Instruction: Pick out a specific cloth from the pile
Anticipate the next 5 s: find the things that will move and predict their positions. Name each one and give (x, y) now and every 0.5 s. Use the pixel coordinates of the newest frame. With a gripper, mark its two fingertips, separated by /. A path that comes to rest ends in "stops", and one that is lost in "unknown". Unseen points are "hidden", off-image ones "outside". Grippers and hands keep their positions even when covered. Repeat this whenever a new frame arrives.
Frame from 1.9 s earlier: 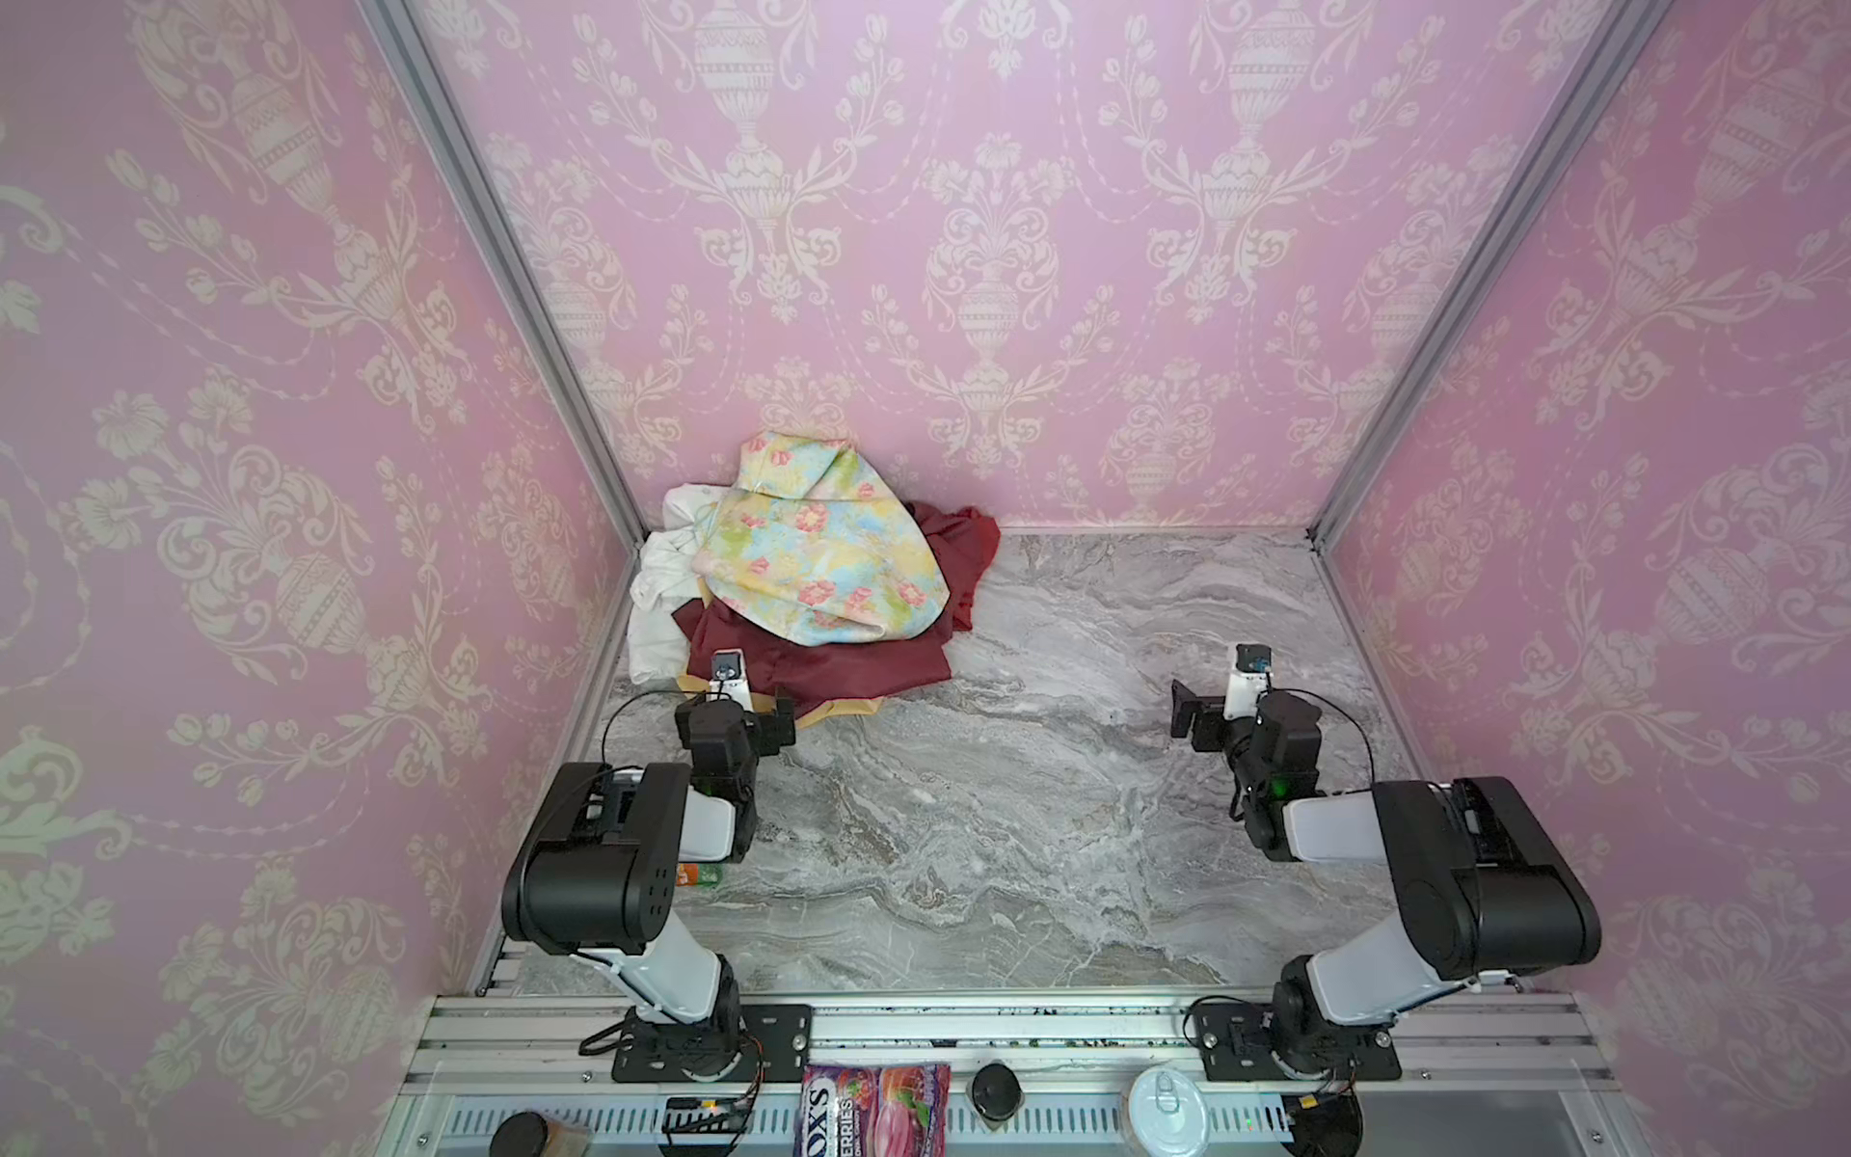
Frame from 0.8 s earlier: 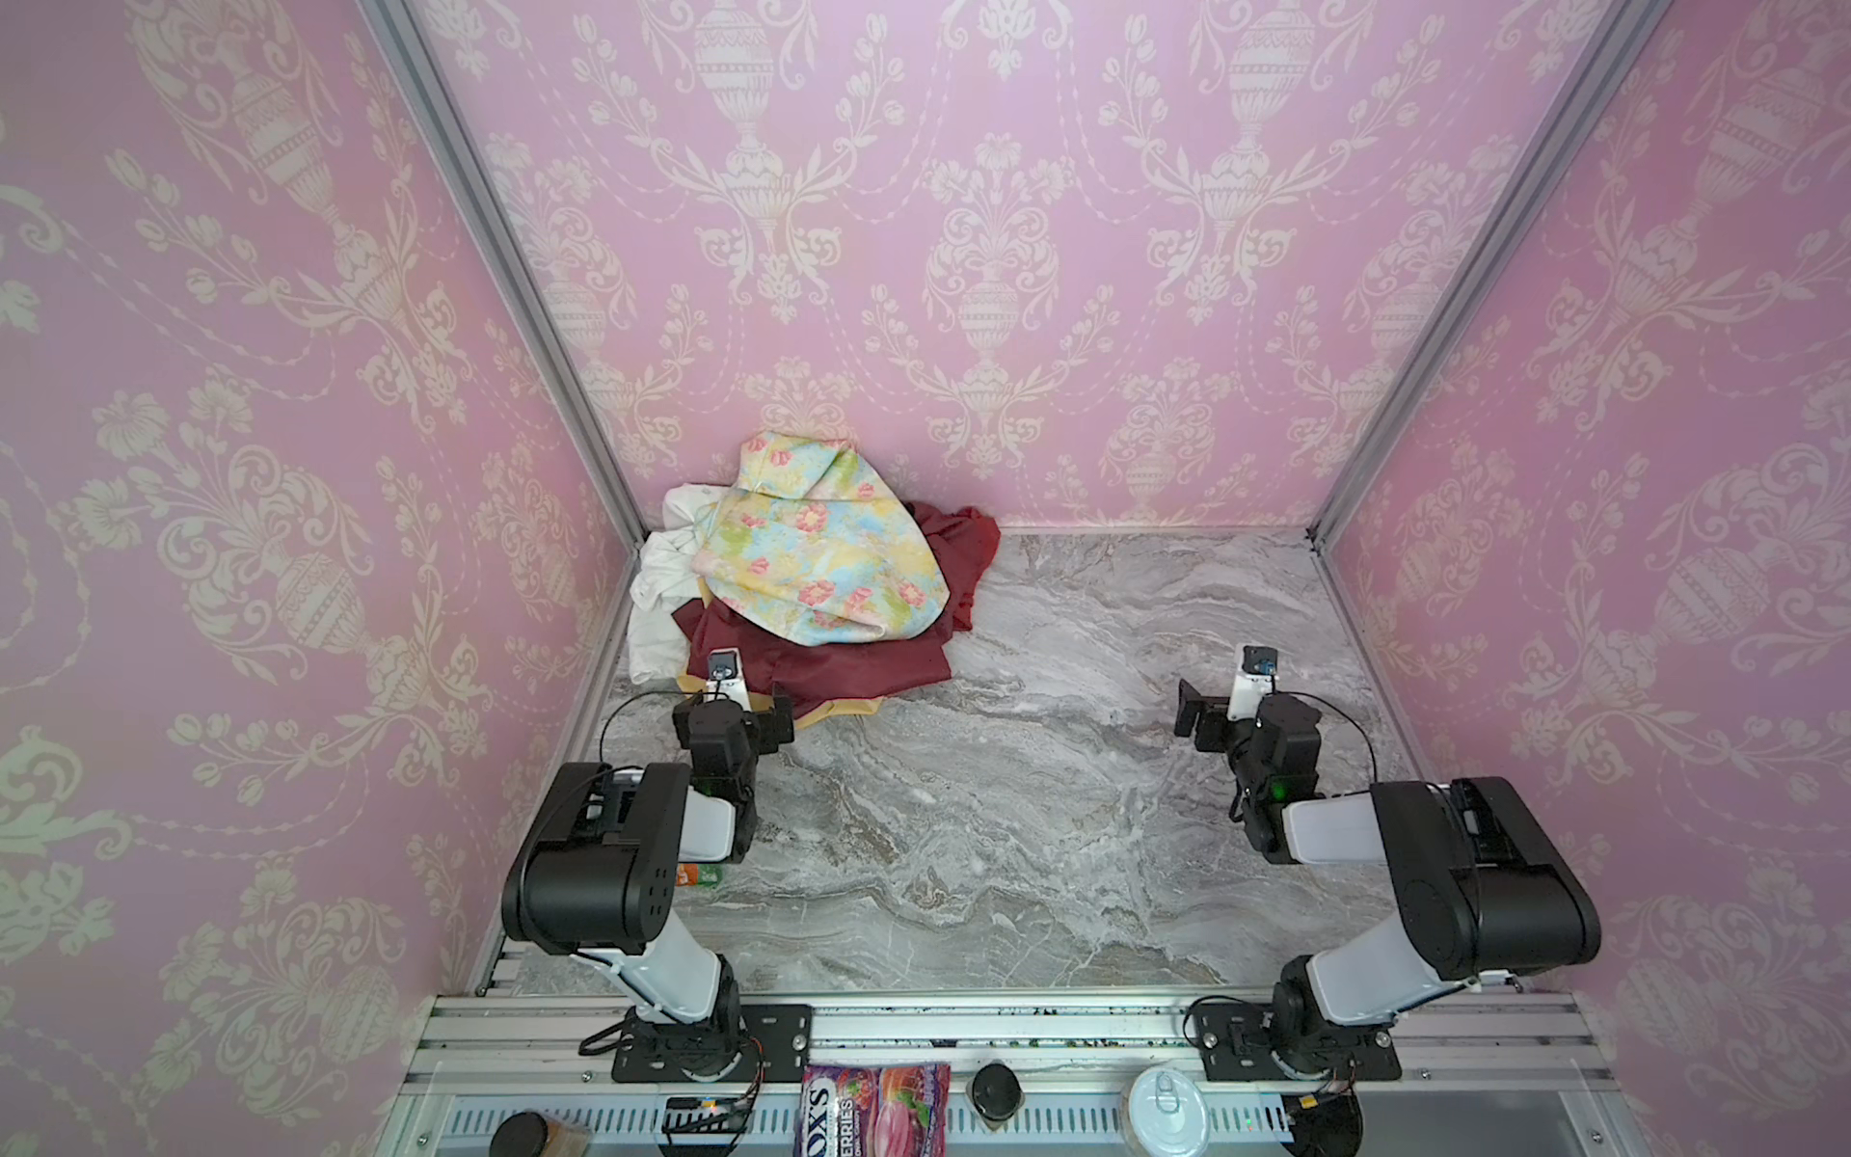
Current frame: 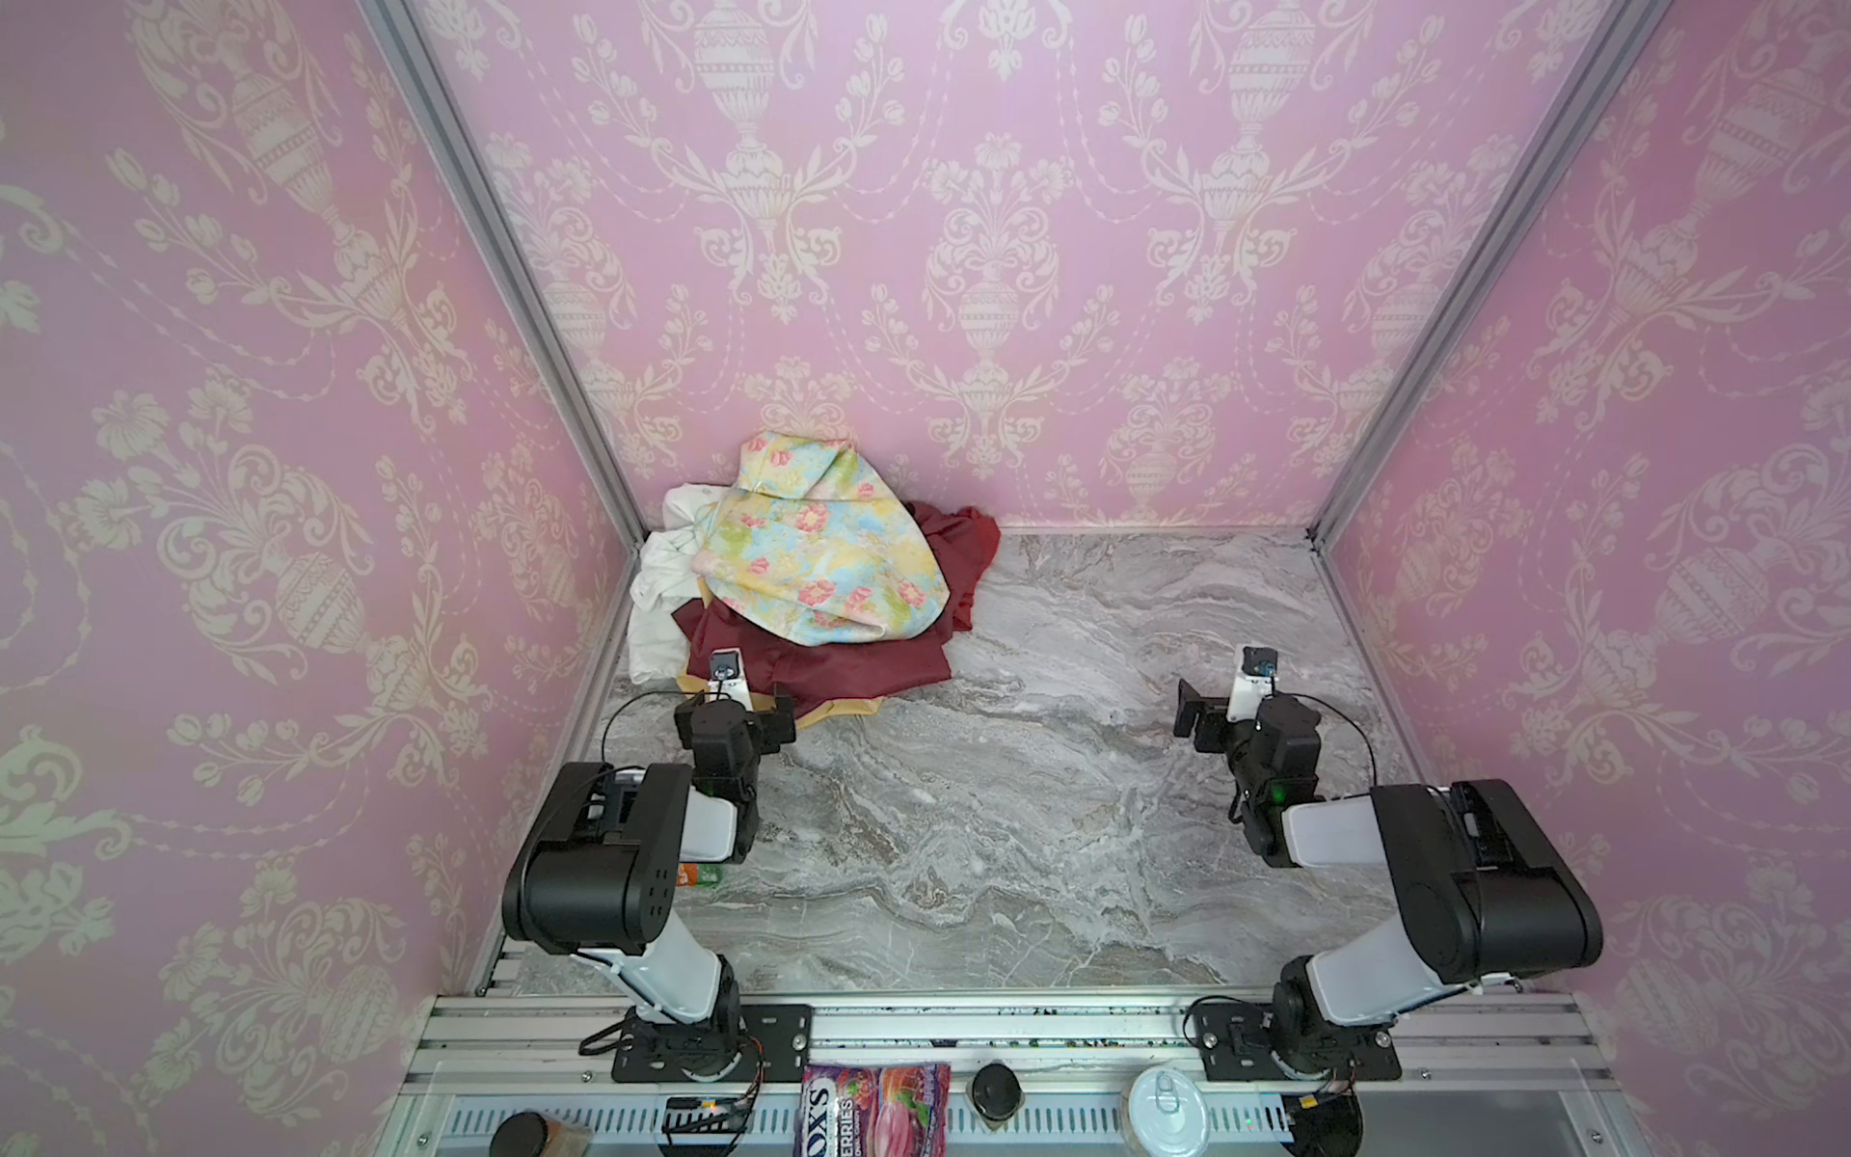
left gripper: (694, 691)/(784, 688) (664, 639)/(763, 629) (667, 618)/(771, 615) (793, 639)/(867, 650) (869, 663)/(925, 684) (883, 682)/(938, 705) (887, 686)/(942, 709) (888, 686)/(943, 709) (888, 686)/(943, 709) (879, 682)/(934, 703) (833, 665)/(899, 677)
right gripper: (1180, 680)/(1270, 683) (1194, 639)/(1288, 648) (1146, 602)/(1235, 603) (1059, 597)/(1112, 583) (993, 606)/(1023, 587) (970, 615)/(992, 597) (964, 611)/(984, 594) (961, 608)/(979, 591) (956, 607)/(969, 594) (960, 583)/(968, 575) (960, 529)/(966, 524)

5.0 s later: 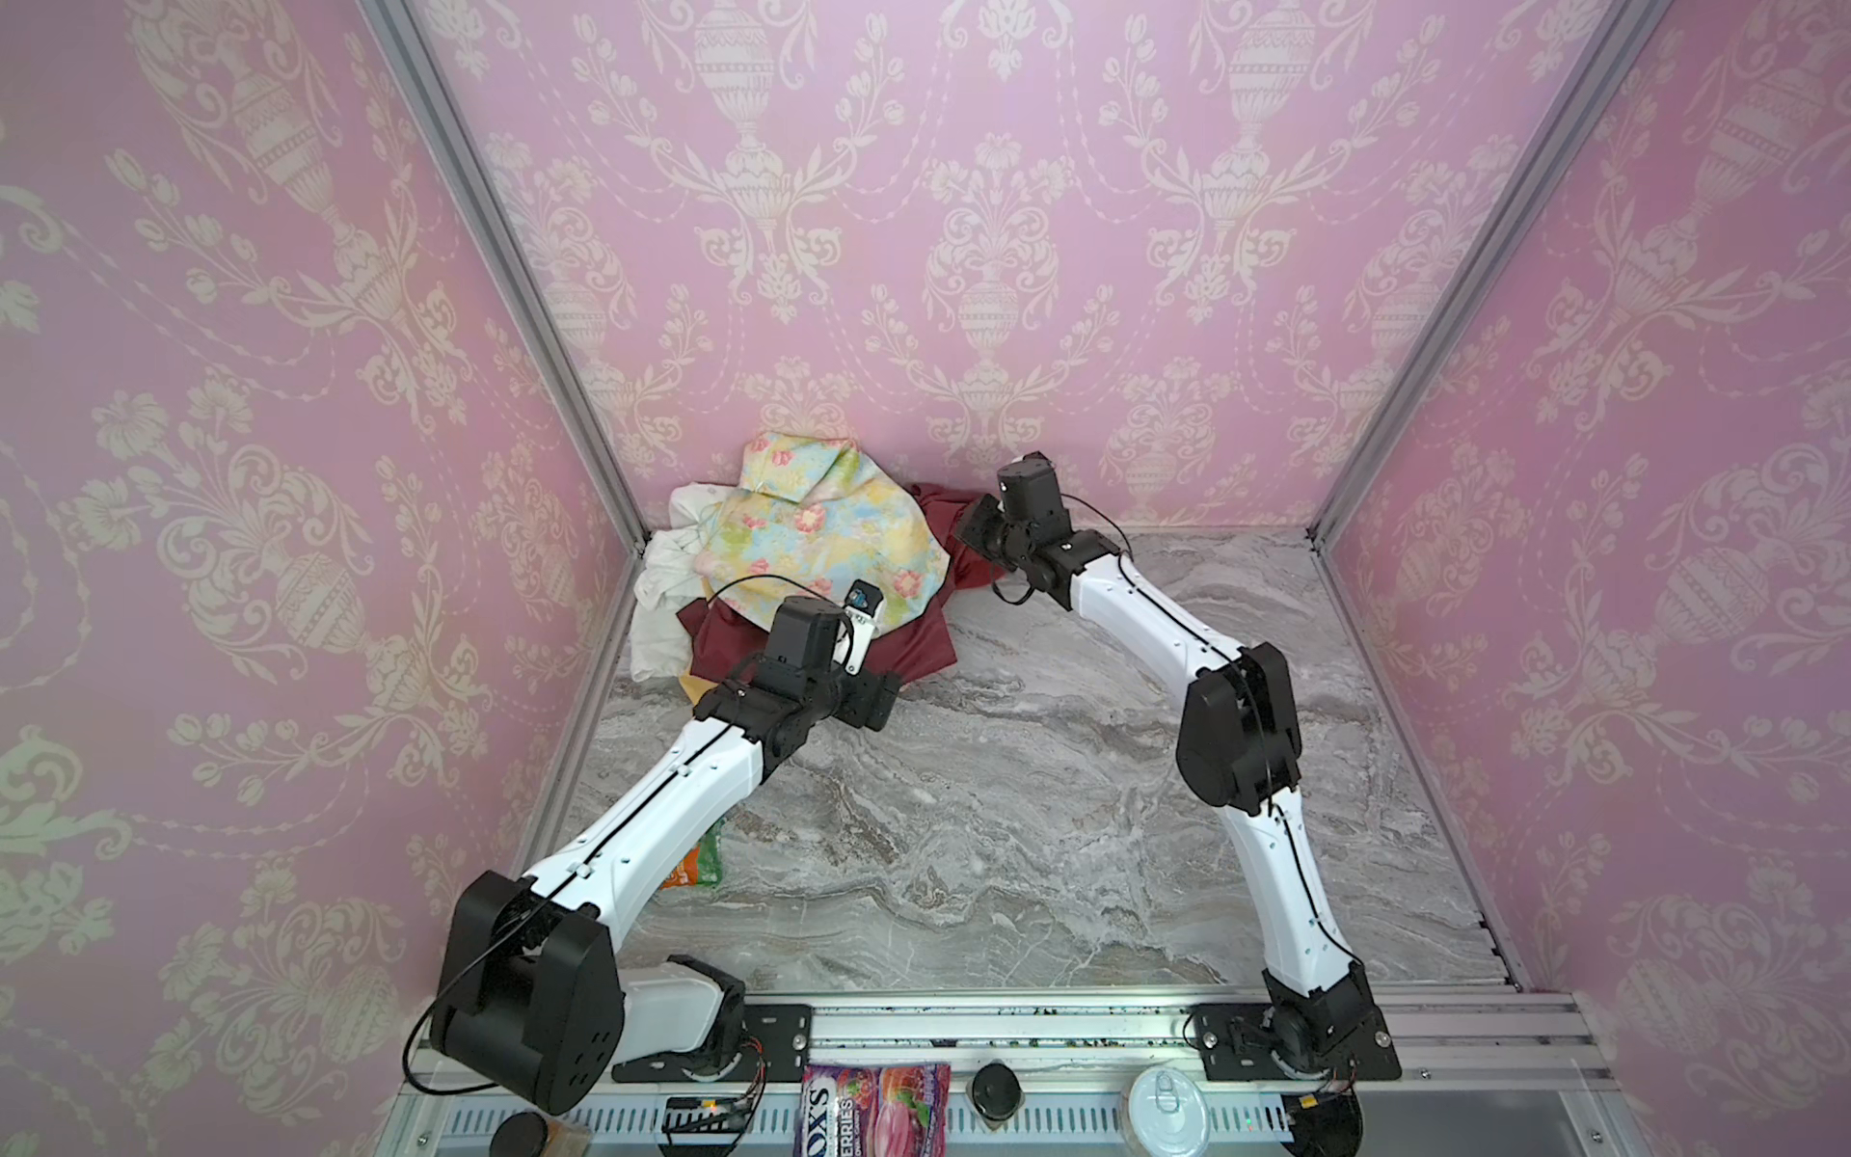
red cloth: (957, 535) (973, 533) (966, 515) (992, 511) (1027, 519) (1084, 538) (1156, 560) (1265, 605) (1288, 686) (1281, 739) (1272, 776)
left gripper: (833, 665)/(899, 677) (813, 653)/(889, 664) (804, 639)/(888, 648) (802, 628)/(890, 635) (813, 611)/(903, 620) (856, 599)/(942, 613) (915, 605)/(990, 626) (1001, 632)/(1069, 662) (1084, 688)/(1145, 724) (1095, 709)/(1155, 748) (1079, 714)/(1141, 751)
right gripper: (960, 529)/(966, 524) (960, 476)/(966, 470) (966, 451)/(972, 445) (998, 427)/(1006, 421) (1040, 427)/(1048, 421) (1112, 444)/(1120, 438) (1209, 454)/(1217, 448) (1316, 497)/(1325, 491) (1341, 595)/(1350, 589) (1310, 660)/(1319, 654) (1273, 726)/(1282, 721)

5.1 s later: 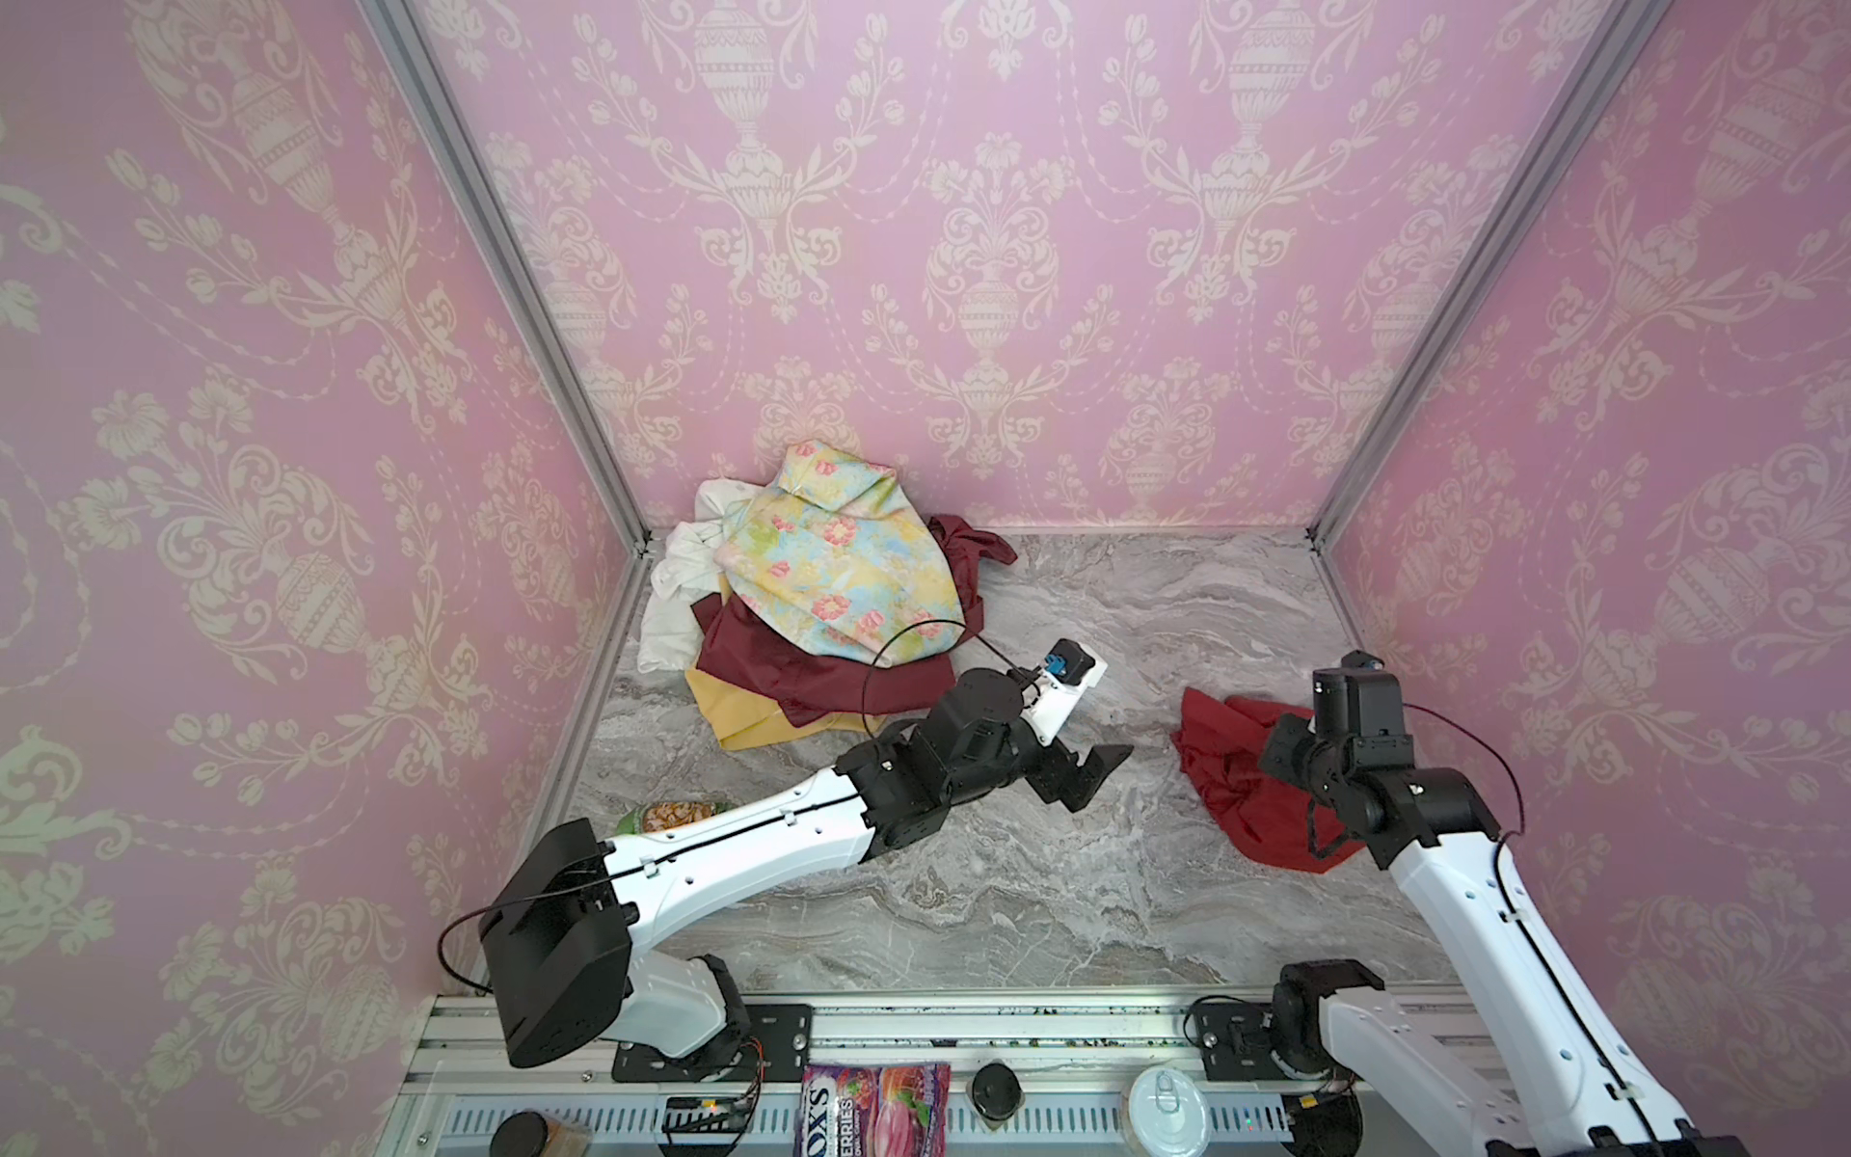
red cloth: (1270, 778) (1264, 781) (1270, 781) (1270, 781) (1270, 790) (1293, 810) (1316, 824) stops
left gripper: (1070, 712)/(1134, 746) (1047, 697)/(1116, 726) (1030, 700)/(1102, 726) (1017, 713)/(1092, 739) (972, 706)/(1053, 723) (937, 703)/(1021, 720) (922, 703)/(1006, 717) (856, 661)/(948, 666) (729, 643)/(830, 640) (680, 672)/(775, 666) (678, 696)/(770, 690)
right gripper: (1267, 746)/(1276, 740) (1241, 790)/(1258, 767) (1252, 763)/(1293, 729) (1219, 695)/(1257, 662) (1151, 712)/(1183, 671) (1186, 726)/(1221, 688) (1215, 726)/(1252, 688) (1231, 689)/(1269, 647) (1220, 658)/(1289, 646) (1193, 669)/(1283, 676) (1183, 683)/(1270, 686)

